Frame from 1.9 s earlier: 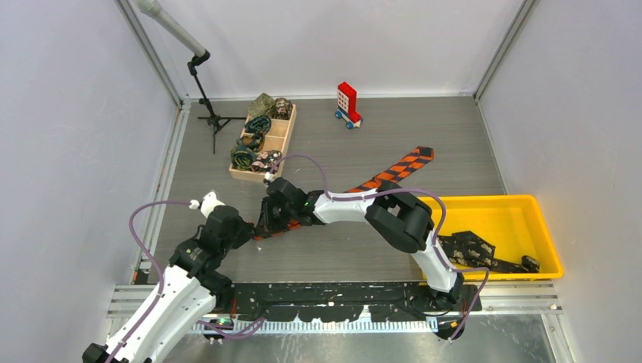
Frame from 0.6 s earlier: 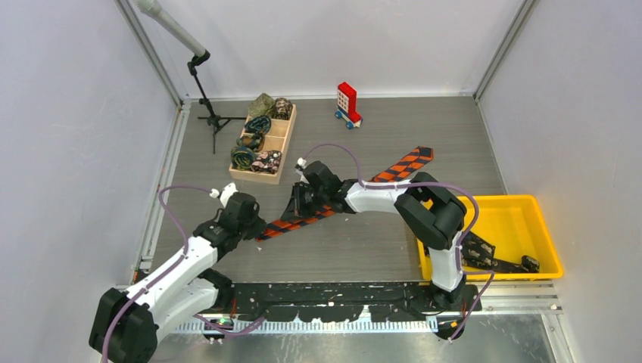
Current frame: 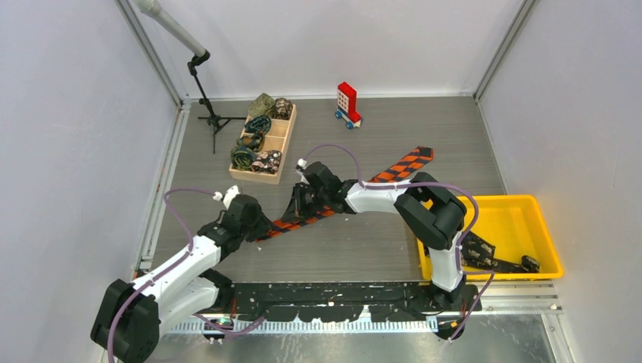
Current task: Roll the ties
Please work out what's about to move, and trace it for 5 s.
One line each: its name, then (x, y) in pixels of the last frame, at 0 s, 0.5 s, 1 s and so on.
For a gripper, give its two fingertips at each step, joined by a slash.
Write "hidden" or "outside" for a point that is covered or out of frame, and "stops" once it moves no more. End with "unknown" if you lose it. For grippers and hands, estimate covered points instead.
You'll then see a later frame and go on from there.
robot's left gripper: (263, 228)/(271, 223) (264, 225)/(271, 220) (263, 225)/(263, 225) (261, 229)/(262, 229) (261, 230)/(261, 230) (255, 231)/(256, 231) (255, 233)/(256, 233) (255, 234)/(256, 233) (250, 238)/(257, 232) stops
robot's right gripper: (283, 221)/(283, 221) (282, 220)/(282, 220) (271, 216)/(271, 216) (265, 225)/(265, 225) (265, 229)/(265, 229) (265, 230)/(265, 230) (265, 230)/(265, 230) (264, 230)/(266, 230) (266, 231)/(267, 231) (269, 234)/(270, 234) (266, 227)/(267, 228)

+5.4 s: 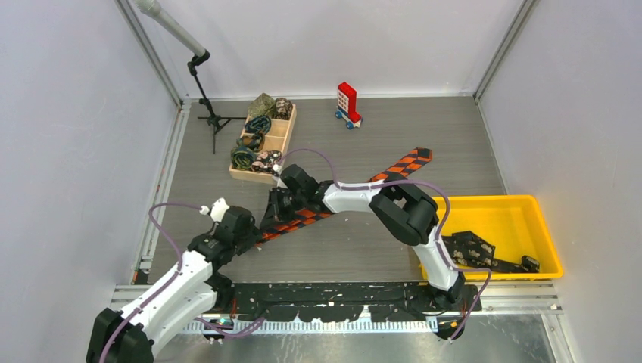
robot's left gripper: (250, 240)/(260, 232) (247, 241)/(258, 233) (235, 227)/(246, 220) (241, 235)/(252, 229) (237, 236)/(253, 226) (241, 245)/(253, 234) (248, 243)/(254, 236) (251, 238)/(252, 238) (246, 237)/(247, 236) stops

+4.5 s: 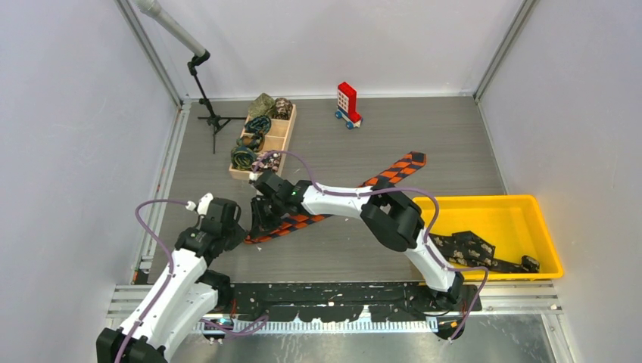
robot's left gripper: (242, 236)/(243, 235) (241, 234)/(242, 233) (243, 231)/(244, 230) (252, 230)/(253, 229) (255, 231)/(256, 230) (254, 232)/(262, 228) (254, 231)/(260, 228) (254, 230)/(255, 229) (252, 228)/(252, 228) (249, 231)/(250, 231) (243, 234)/(249, 230)
robot's right gripper: (252, 237)/(254, 236) (254, 235)/(255, 235) (250, 237)/(252, 237) (254, 237)/(255, 237) (264, 235)/(265, 235) (269, 227)/(271, 227) (269, 226)/(270, 226) (266, 224)/(267, 225) (257, 227)/(258, 227) (253, 231)/(254, 231) (255, 232)/(256, 232)

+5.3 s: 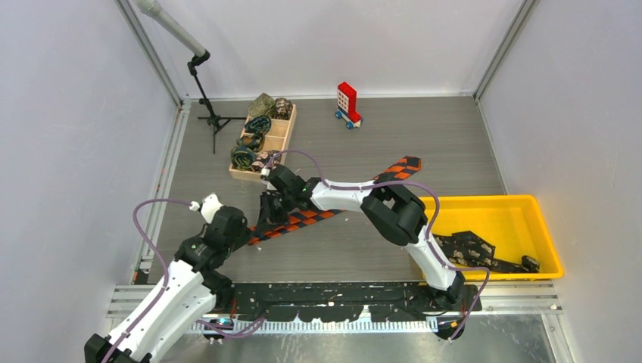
robot's left gripper: (240, 235)/(248, 230) (239, 234)/(247, 228) (244, 237)/(252, 231) (244, 228)/(251, 221) (243, 239)/(250, 231) (247, 234)/(248, 233) (243, 232)/(244, 231) (244, 228)/(245, 227) (245, 225)/(247, 224) (251, 224)/(252, 223) (259, 223)/(260, 223)

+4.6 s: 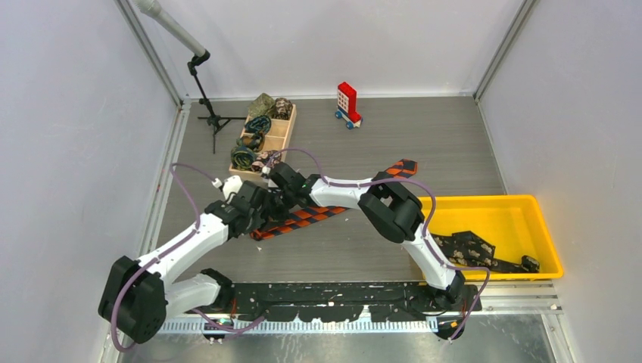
robot's left gripper: (253, 224)/(254, 223) (260, 223)/(262, 223) (265, 224)/(266, 223) (264, 224)/(271, 221) (263, 220)/(272, 216) (260, 226)/(266, 223) (257, 221)/(268, 215) (238, 222)/(251, 215) (220, 225)/(234, 217) stops
robot's right gripper: (258, 231)/(260, 231) (264, 233)/(265, 233) (277, 231)/(278, 231) (290, 230)/(291, 230) (288, 229)/(290, 229) (278, 222)/(283, 223) (276, 223)/(284, 224) (260, 223)/(275, 225) (257, 228)/(272, 229) stops

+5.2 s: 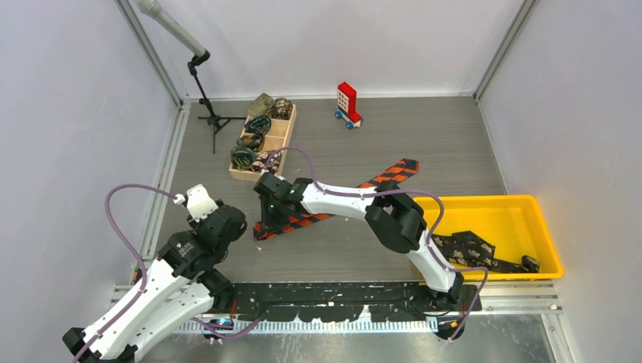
robot's left gripper: (217, 226)/(230, 219) (226, 227)/(239, 222) (239, 233)/(260, 226) (249, 225)/(265, 218) (256, 223)/(268, 217) (261, 217)/(268, 213) (260, 218)/(267, 213) (260, 217)/(267, 213) (260, 217)/(267, 213) (256, 219)/(270, 211) (265, 214)/(275, 209)
robot's right gripper: (264, 232)/(266, 232) (268, 226)/(270, 227) (273, 221)/(275, 221) (273, 220)/(278, 221) (274, 220)/(279, 220) (273, 217)/(280, 219) (279, 216)/(288, 217) (276, 207)/(278, 208) (277, 213)/(277, 213) stops

